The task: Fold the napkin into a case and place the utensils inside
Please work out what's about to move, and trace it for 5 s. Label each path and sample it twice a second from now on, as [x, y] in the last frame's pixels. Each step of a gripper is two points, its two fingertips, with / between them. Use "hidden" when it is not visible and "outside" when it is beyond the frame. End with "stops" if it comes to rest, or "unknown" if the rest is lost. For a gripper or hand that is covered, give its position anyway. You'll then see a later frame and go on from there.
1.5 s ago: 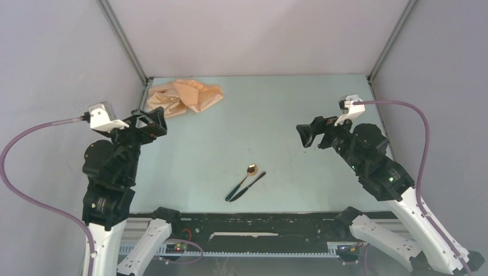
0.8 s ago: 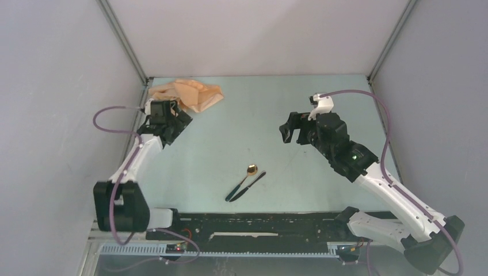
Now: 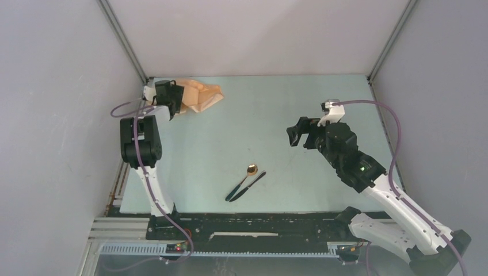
peach satin napkin: [185, 97] [216, 107] [246, 118] [267, 130] [267, 130] [267, 130] [267, 130] [266, 130] [263, 129] [261, 127] [253, 126]
robot's left gripper: [179, 103]/[182, 88] [183, 94]/[183, 91] [224, 90]/[224, 90] [260, 121]/[271, 112] [211, 120]/[227, 112] [215, 114]/[227, 108] [222, 111]/[232, 106] [225, 111]/[231, 108] [227, 110]/[227, 110] [209, 102]/[209, 102] [166, 85]/[166, 85]
robot's right gripper: [288, 129]/[309, 128] [290, 128]/[311, 128] [293, 127]/[312, 129] [298, 133]/[314, 137] [273, 129]/[287, 128] [254, 126]/[264, 121] [246, 126]/[254, 119] [248, 129]/[256, 121] [251, 126]/[252, 125] [276, 107]/[276, 107] [295, 94]/[295, 94]

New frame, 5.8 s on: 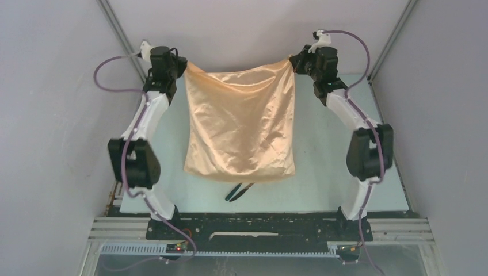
peach satin napkin: [240, 124] [242, 117] [243, 115] [243, 114] [243, 114] [243, 114] [243, 114] [243, 114] [245, 114] [248, 115] [250, 116]
robot's left gripper: [183, 59]/[183, 59] [182, 80]/[191, 66] [178, 116]/[190, 104] [179, 144]/[191, 136] [176, 155]/[186, 147] [177, 156]/[189, 143] [179, 152]/[192, 139] [180, 151]/[193, 138] [185, 158]/[197, 148] [189, 152]/[195, 146] [193, 158]/[200, 151]
robot's right gripper: [292, 59]/[292, 59] [296, 66]/[312, 70] [292, 116]/[308, 123] [289, 139]/[303, 143] [289, 144]/[302, 150] [289, 151]/[296, 157] [290, 155]/[296, 160] [292, 155]/[293, 156] [295, 152]/[295, 152] [304, 152]/[304, 152] [304, 148]/[304, 148]

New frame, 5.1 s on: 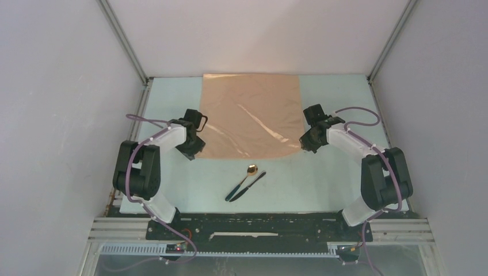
robot's left gripper: [193, 158]/[199, 151] [193, 158]/[198, 153] [198, 151]/[198, 151] [194, 160]/[201, 153] [192, 161]/[202, 153] [199, 157]/[203, 153] [202, 153]/[202, 153] [204, 159]/[204, 159] [201, 168]/[208, 161] [203, 161]/[204, 160] [204, 157]/[204, 157]

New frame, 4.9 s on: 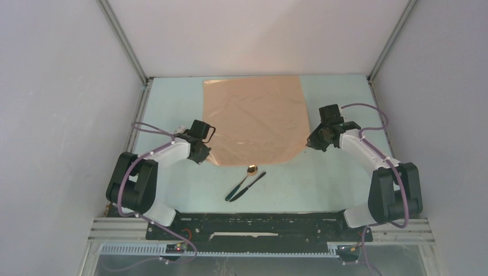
peach satin napkin: [255, 121] [254, 122] [249, 125] [246, 131] [238, 136] [236, 137] [237, 125] [239, 101] [239, 105] [240, 113] [240, 114]
robot's left gripper: [204, 157]/[204, 157] [202, 145]/[202, 145] [185, 145]/[185, 145] [173, 138]/[173, 138] [147, 115]/[147, 115] [158, 80]/[158, 80] [174, 61]/[174, 61] [180, 59]/[180, 59] [181, 68]/[181, 68] [187, 101]/[187, 101] [188, 126]/[188, 126]
robot's right gripper: [308, 145]/[308, 145] [304, 144]/[304, 144] [308, 134]/[308, 134] [312, 129]/[312, 129] [317, 110]/[317, 110] [309, 74]/[309, 74] [294, 58]/[294, 58] [290, 61]/[290, 61] [290, 67]/[290, 67] [288, 97]/[288, 97] [288, 118]/[288, 118]

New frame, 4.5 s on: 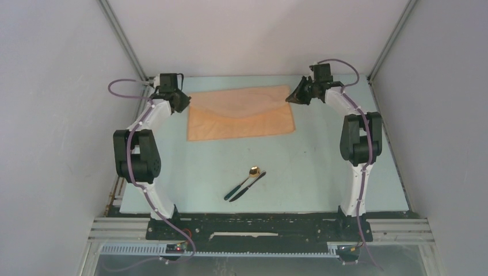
robot's left gripper: [187, 103]/[187, 103] [188, 126]/[188, 126] [188, 131]/[188, 131] [187, 133]/[187, 133] [186, 133]/[186, 133] [186, 134]/[186, 134] [187, 138]/[187, 138] [187, 138]/[187, 138] [187, 139]/[187, 139] [186, 141]/[190, 137] [189, 127]/[191, 124]
robot's right gripper: [288, 100]/[288, 100] [288, 119]/[288, 119] [289, 122]/[289, 122] [290, 125]/[290, 125] [290, 125]/[290, 125] [291, 129]/[291, 129] [292, 129]/[292, 129] [292, 130]/[292, 130] [292, 131]/[292, 131] [290, 125]/[297, 129] [283, 119]/[292, 124]

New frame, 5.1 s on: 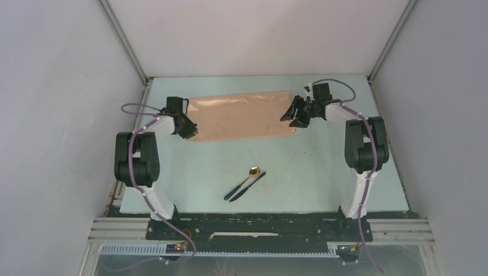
robot's left gripper: [194, 133]/[196, 132] [193, 136]/[193, 135] [189, 134]/[193, 129] [189, 146]/[191, 144] [189, 144]/[190, 143] [189, 141]/[189, 141] [186, 139]/[186, 139] [185, 141]/[187, 139] [182, 134]/[191, 124] [194, 113]/[203, 101] [203, 99]/[208, 86]
robot's right gripper: [281, 120]/[289, 125] [285, 123]/[293, 129] [282, 121]/[291, 127] [283, 121]/[292, 126] [283, 119]/[291, 125] [284, 118]/[292, 123] [283, 118]/[291, 123] [282, 118]/[291, 124] [276, 120]/[286, 128] [277, 108]/[288, 117] [263, 86]/[270, 96]

